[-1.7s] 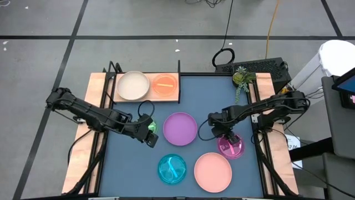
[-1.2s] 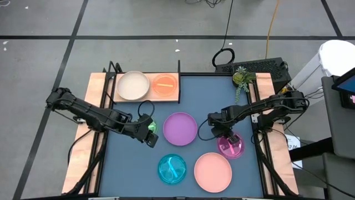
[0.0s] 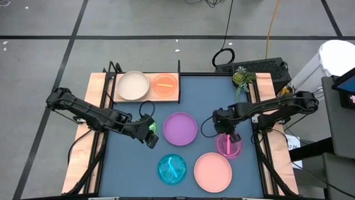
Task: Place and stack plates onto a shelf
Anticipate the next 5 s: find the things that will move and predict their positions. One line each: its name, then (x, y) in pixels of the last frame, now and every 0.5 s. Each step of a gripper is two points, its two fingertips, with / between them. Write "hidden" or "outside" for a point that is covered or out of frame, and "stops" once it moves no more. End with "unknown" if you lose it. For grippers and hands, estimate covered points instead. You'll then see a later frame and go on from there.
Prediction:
translucent pink plate: (229, 145) (224, 138) (219, 131) (214, 124) (206, 113) (199, 101) (197, 90) (194, 87) (190, 80) stops
robot's left gripper: (157, 137)/(158, 138) (157, 137)/(158, 137) (158, 134)/(158, 134) (163, 128)/(164, 128) (169, 115)/(172, 117) (170, 105)/(175, 108) (174, 100)/(179, 105) (176, 97)/(182, 103) (177, 89)/(181, 93) (175, 84)/(178, 85) (174, 82)/(177, 83)
robot's right gripper: (223, 133)/(223, 133) (222, 128)/(222, 128) (223, 124)/(223, 124) (223, 115)/(223, 115) (215, 109)/(215, 109) (212, 97)/(212, 97) (211, 88)/(211, 88) (206, 85)/(206, 85) (203, 79)/(203, 79) stops

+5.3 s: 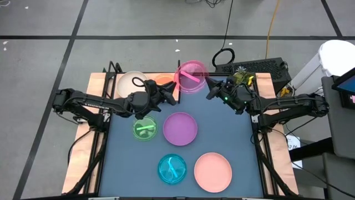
translucent pink plate: (192, 77) (192, 77) (192, 77) (192, 77) (192, 77) (191, 77) (190, 74) (183, 64) (172, 65) (160, 69) (148, 73)
robot's left gripper: (173, 82)/(176, 83) (174, 82)/(175, 83) (172, 80)/(176, 82) (173, 77)/(176, 79) (175, 77)/(177, 78) (176, 78)/(176, 78) (176, 77)/(176, 77) (170, 68)/(170, 68) (160, 75)/(160, 75) (142, 82)/(142, 82) (137, 78)/(137, 78)
robot's right gripper: (206, 77)/(206, 77) (206, 77)/(206, 77) (206, 77)/(206, 77) (206, 77)/(206, 77) (206, 77)/(206, 77) (206, 77)/(206, 77) (205, 77)/(208, 76) (206, 78)/(208, 77) (216, 77)/(217, 75) (216, 79)/(218, 77) (214, 81)/(216, 80)

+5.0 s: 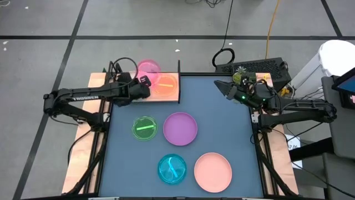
translucent pink plate: (148, 73) (155, 75) (162, 77) (163, 79) (163, 80) (163, 79) (165, 81) (166, 83) stops
robot's left gripper: (137, 78)/(137, 78) (148, 74)/(148, 74) (152, 78)/(152, 78) (151, 78)/(152, 78) (151, 80)/(151, 80) (152, 80)/(152, 80) (154, 81)/(155, 81) (153, 82)/(155, 81) (149, 81)/(153, 81) (153, 82)/(157, 82) (156, 90)/(159, 92)
robot's right gripper: (214, 81)/(216, 80) (214, 83)/(214, 83) (214, 84)/(214, 83) (214, 84)/(214, 83) (213, 84)/(214, 83) (213, 85)/(214, 83) (213, 85)/(214, 83) (213, 85)/(214, 83) (211, 88)/(214, 88) (197, 87)/(199, 88) (190, 86)/(190, 86)

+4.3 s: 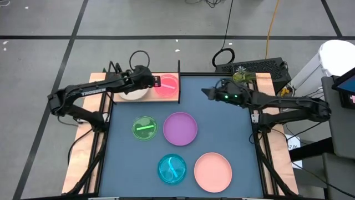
robot's left gripper: (151, 79)/(155, 79) (155, 86)/(158, 87) (157, 98)/(160, 100) (151, 106)/(155, 109) (152, 113)/(155, 116) (152, 116)/(155, 119) stops
robot's right gripper: (202, 89)/(205, 90) (192, 85)/(193, 85) (188, 88)/(188, 88) (185, 86)/(185, 86) (179, 84)/(179, 84) (180, 84)/(180, 84) (180, 83)/(180, 83) (186, 83)/(186, 83) (182, 87)/(182, 87) (179, 89)/(179, 89) (179, 85)/(179, 85)

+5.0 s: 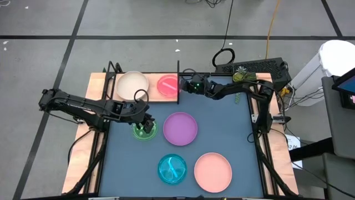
robot's left gripper: (151, 116)/(154, 120) (151, 117)/(154, 120) (151, 117)/(154, 120) (151, 116)/(154, 119) (151, 117)/(154, 120) (151, 117)/(154, 120) (151, 116)/(154, 120) (147, 119)/(150, 123) (145, 125)/(148, 128) (154, 130)/(157, 130) (158, 136)/(162, 134)
robot's right gripper: (179, 85)/(179, 85) (185, 84)/(185, 84) (182, 86)/(182, 86) (181, 83)/(181, 83) (182, 84)/(182, 84) (180, 85)/(180, 85) (179, 87)/(179, 87) (183, 88)/(183, 88) (204, 93)/(204, 93) (210, 113)/(210, 113) (213, 125)/(213, 125)

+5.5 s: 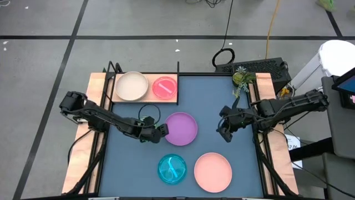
purple plate: (180, 129) (180, 129) (179, 129) (182, 127) (180, 119) (175, 106) (168, 91) (164, 82) (154, 77) (143, 76) (135, 83)
robot's left gripper: (160, 135)/(166, 132) (160, 135)/(167, 133) (162, 134)/(164, 133) (167, 131)/(167, 131) (166, 126)/(166, 125) (161, 114)/(162, 114) (153, 98)/(154, 98) (151, 91)/(151, 91) (139, 86)/(139, 86) (131, 89)/(131, 89) (123, 94)/(123, 93)

